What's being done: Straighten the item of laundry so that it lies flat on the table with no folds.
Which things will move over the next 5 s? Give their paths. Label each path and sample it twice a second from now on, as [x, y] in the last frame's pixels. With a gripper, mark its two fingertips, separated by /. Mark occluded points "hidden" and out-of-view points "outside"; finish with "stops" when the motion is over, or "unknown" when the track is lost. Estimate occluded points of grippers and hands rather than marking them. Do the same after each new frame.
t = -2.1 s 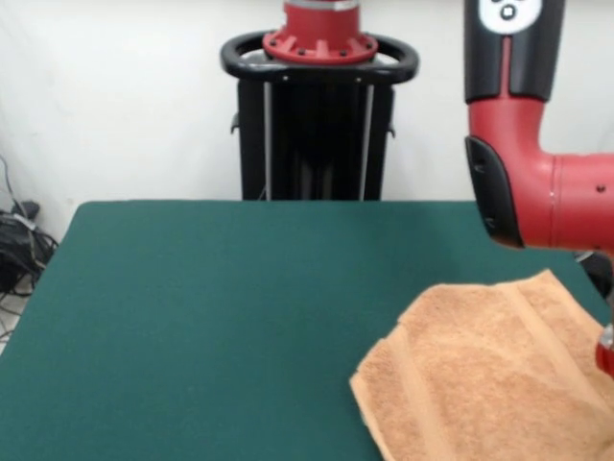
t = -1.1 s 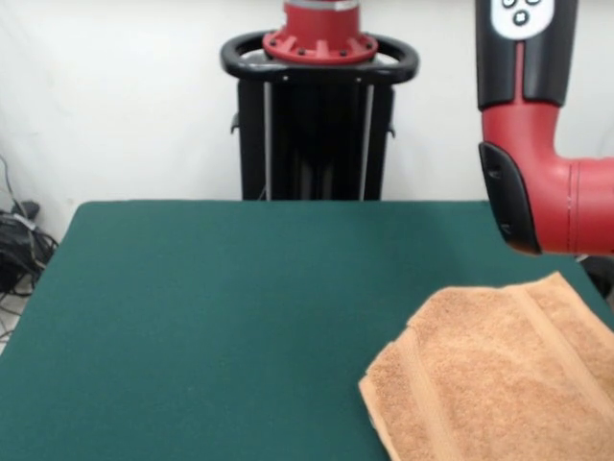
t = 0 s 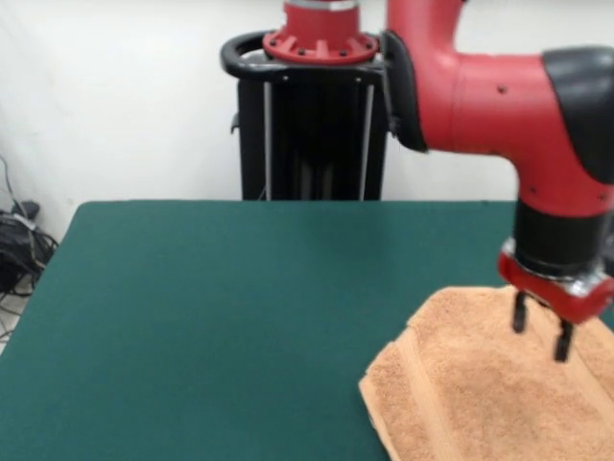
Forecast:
orange towel: [532, 401] [532, 401] [532, 401] [532, 401] [532, 399] [529, 398] [507, 397] [474, 394] [440, 385] [405, 369] [379, 349]
gripper: [564, 358]/[531, 336] [484, 330]/[456, 310] [440, 337]/[415, 318] [441, 347]/[414, 329] [433, 342]/[433, 341] [430, 342]/[430, 341] [405, 346]/[404, 346] [371, 352]/[371, 352] [346, 349]/[346, 349] [303, 329]/[302, 329] [290, 307]/[289, 307]

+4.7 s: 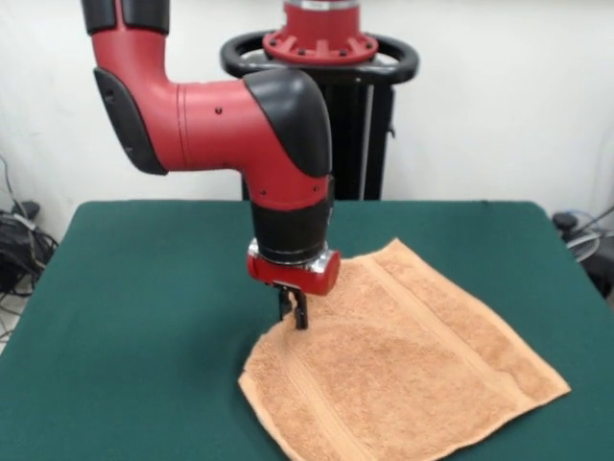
orange towel: [392, 362] [369, 341] [351, 323] [343, 310] [337, 301] stops
gripper: [297, 321]/[297, 321] [286, 298]/[285, 298] [274, 279]/[274, 279] [269, 259]/[269, 259] [268, 256]/[268, 256] [265, 254]/[265, 254] [275, 255]/[247, 251] [275, 249]/[248, 243] [293, 205]/[266, 196] [321, 195]/[292, 184] [368, 253]/[338, 244]

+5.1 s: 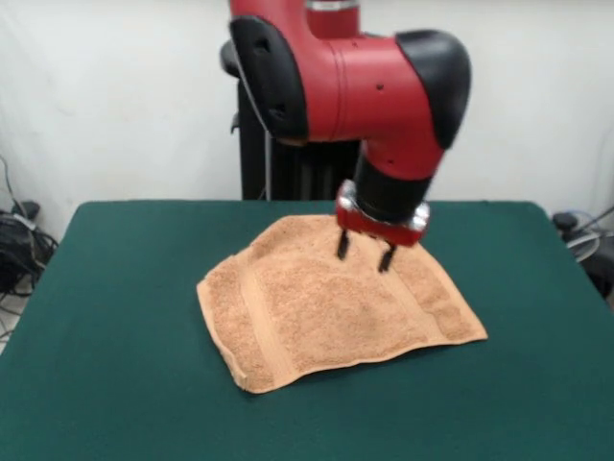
gripper: [380, 265]/[349, 256] [468, 313]/[435, 305] [517, 326]/[483, 314] [514, 353]/[479, 338] [494, 375]/[460, 357] [492, 355]/[461, 337] [493, 332]/[463, 315] [474, 341]/[446, 323] [474, 345]/[447, 323] [473, 349]/[446, 326] [472, 349]/[446, 326]

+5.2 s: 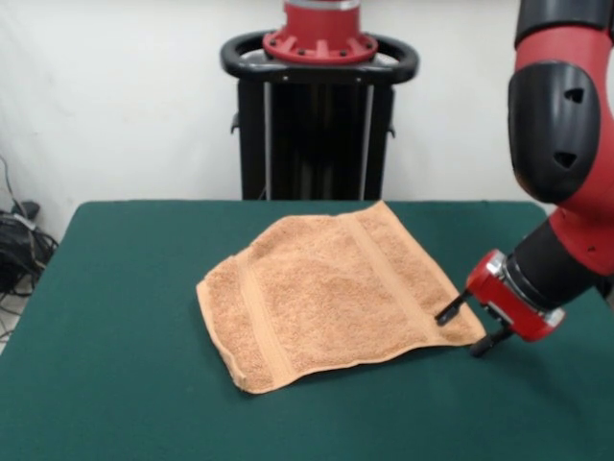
gripper: [472, 350]/[446, 327] [472, 351]/[446, 328] [471, 353]/[444, 329] [465, 356]/[455, 347] [461, 358]/[461, 358] [460, 359]/[459, 359] [459, 362]/[451, 355] [458, 363]/[450, 356] [458, 362]/[450, 356] [458, 363]/[450, 356] [457, 363]/[457, 363]

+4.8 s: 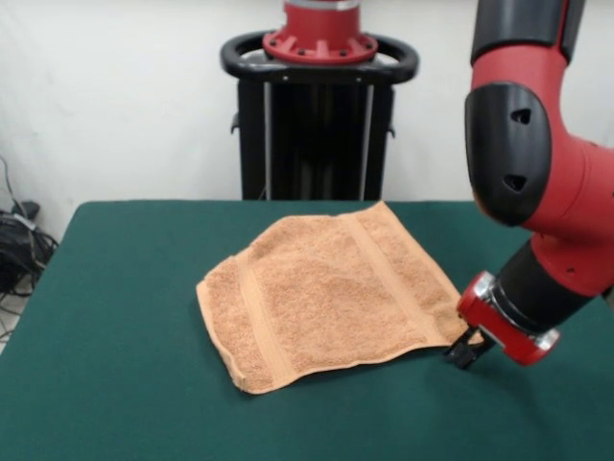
gripper: [457, 363]/[457, 363] [457, 363]/[457, 363] [456, 363]/[456, 363] [456, 363]/[456, 363] [456, 363]/[456, 363] [456, 361]/[456, 361] [457, 358]/[452, 354] [456, 341]/[442, 329] [460, 311]/[434, 290] [454, 321]/[428, 300] [454, 322]/[429, 300]

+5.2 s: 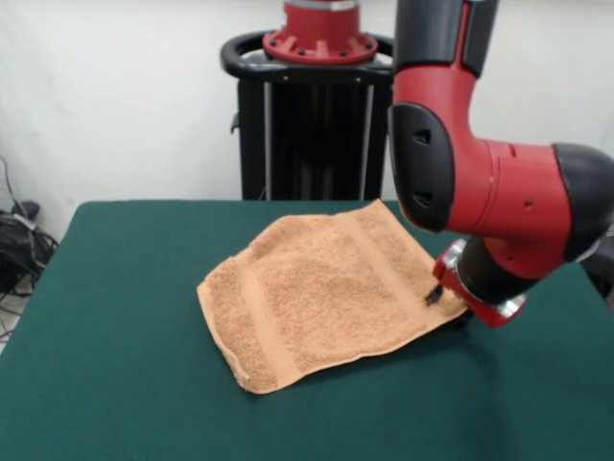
orange towel: [331, 294] [333, 296] [333, 296] [333, 296] [333, 296] [335, 296] [340, 297] [347, 300] [354, 305] [357, 309] [359, 310]
gripper: [455, 323]/[435, 307] [450, 321]/[450, 321] [450, 321]/[450, 321] [450, 321]/[450, 321] [450, 321]/[450, 321] [451, 320]/[451, 320] [453, 318]/[453, 318] [459, 318]/[459, 318] [466, 331]/[466, 331] [470, 333]/[470, 333] [472, 335]/[472, 335]

